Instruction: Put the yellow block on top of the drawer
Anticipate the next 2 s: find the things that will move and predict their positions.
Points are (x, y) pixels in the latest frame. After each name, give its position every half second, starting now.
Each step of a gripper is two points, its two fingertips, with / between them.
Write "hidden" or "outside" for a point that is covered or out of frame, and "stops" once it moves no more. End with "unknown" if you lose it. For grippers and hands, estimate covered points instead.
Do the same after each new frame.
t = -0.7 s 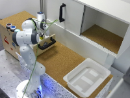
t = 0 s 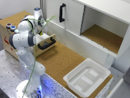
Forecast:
yellow block: (41, 33) (37, 26) (35, 24) hidden hidden
gripper: (43, 32)/(41, 30) (39, 24)/(36, 23) (34, 20)/(32, 20) (31, 20)/(28, 21) (28, 22)/(26, 23)

